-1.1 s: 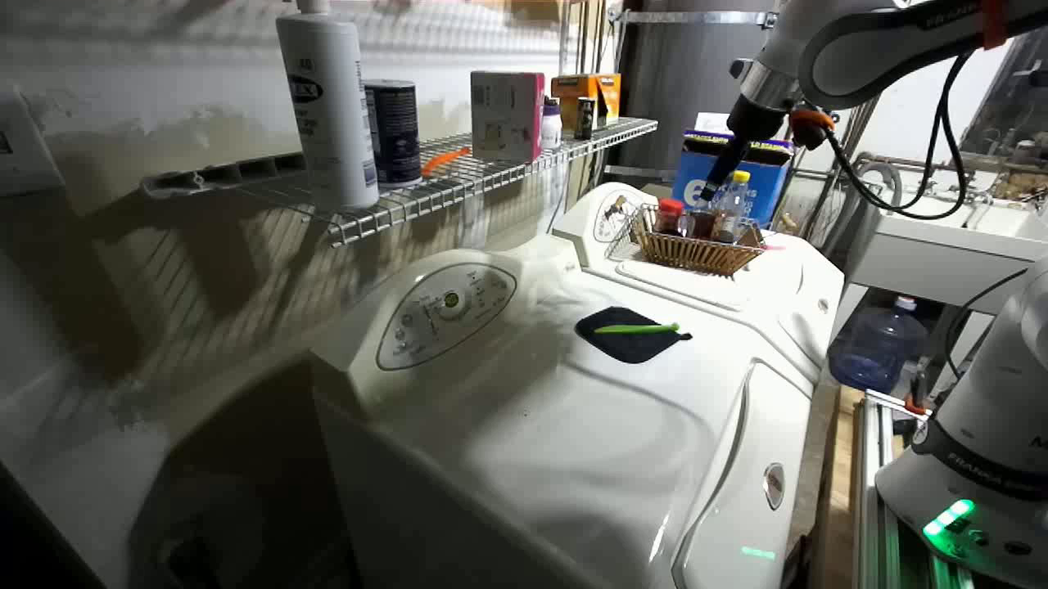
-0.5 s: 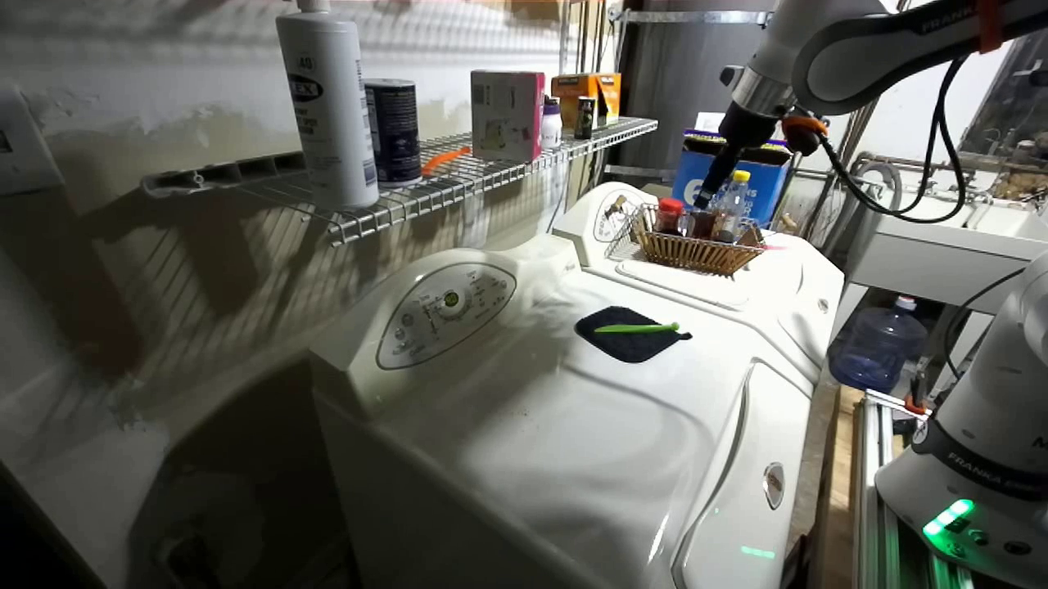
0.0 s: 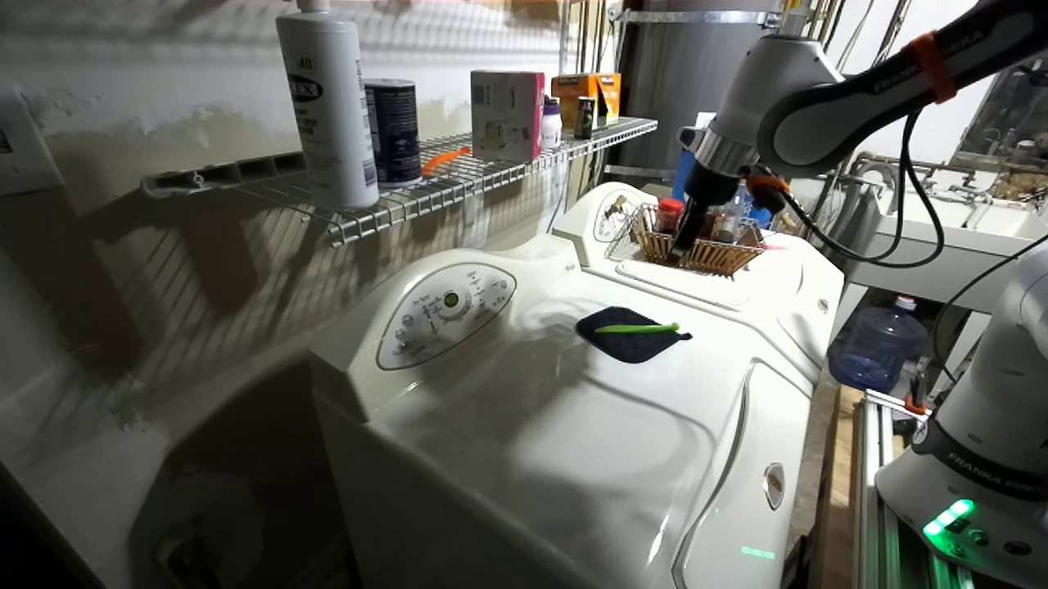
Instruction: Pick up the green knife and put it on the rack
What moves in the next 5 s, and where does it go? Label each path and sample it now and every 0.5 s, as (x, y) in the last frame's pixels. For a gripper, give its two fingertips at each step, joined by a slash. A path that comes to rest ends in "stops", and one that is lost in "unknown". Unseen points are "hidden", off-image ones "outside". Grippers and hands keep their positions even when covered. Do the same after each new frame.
green knife: (635, 329) (635, 329) (635, 329) (635, 329) (635, 329) (635, 329) (635, 329) (635, 316) (620, 268) (582, 189) (565, 168)
gripper: (677, 238)/(671, 260) (654, 274)/(657, 300) (655, 297)/(664, 324) (660, 313)/(667, 333) (655, 317)/(660, 330) (649, 318)/(654, 331) (644, 323)/(649, 332) (644, 326)/(646, 330) (639, 263)/(641, 267) (599, 185)/(601, 190) (578, 165)/(581, 171)

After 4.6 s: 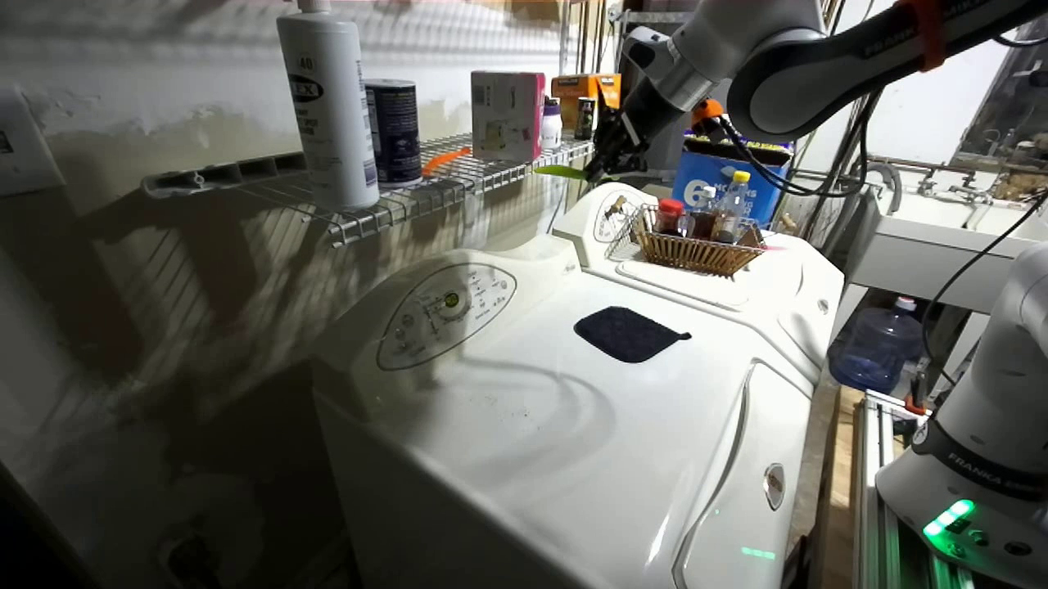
green knife: (575, 173) (562, 166) (550, 159) (521, 154) (492, 150) (471, 150) (463, 159) stops
gripper: (588, 174)/(590, 180) (578, 165)/(581, 171) (562, 158)/(564, 165) (512, 145)/(515, 152) (483, 152)/(486, 159) (477, 145)/(480, 152) (469, 154)/(473, 162) (462, 133)/(477, 166) (467, 113)/(494, 160) (494, 110)/(526, 151) (570, 127)/(609, 150)

